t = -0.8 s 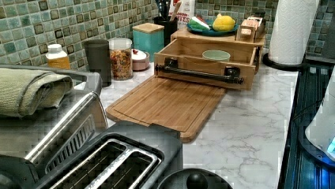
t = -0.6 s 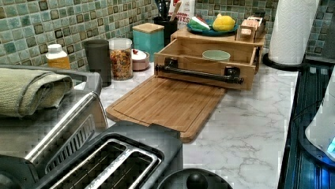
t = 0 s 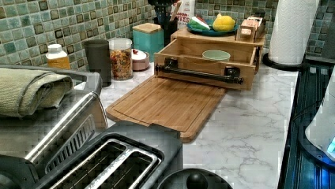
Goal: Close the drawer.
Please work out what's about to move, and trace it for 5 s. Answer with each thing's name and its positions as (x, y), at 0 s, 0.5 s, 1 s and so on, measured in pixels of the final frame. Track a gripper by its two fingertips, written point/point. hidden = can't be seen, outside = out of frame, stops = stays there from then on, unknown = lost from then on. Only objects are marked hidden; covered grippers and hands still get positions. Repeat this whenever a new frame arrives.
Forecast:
wooden drawer with black handle: (206, 63) (206, 63) (206, 63) (206, 63) (206, 63) (206, 63) (206, 63) (207, 62) (209, 59) (214, 55) (216, 52)
black robot gripper: (163, 23)/(165, 21) (163, 43)/(165, 41) (163, 58)/(165, 56) (166, 65)/(168, 63) (176, 76)/(178, 74) (179, 81)/(180, 79) (182, 84)/(184, 82) (194, 88)/(196, 86) (196, 83)/(197, 81) (198, 73)/(200, 71) (201, 68)/(202, 66)

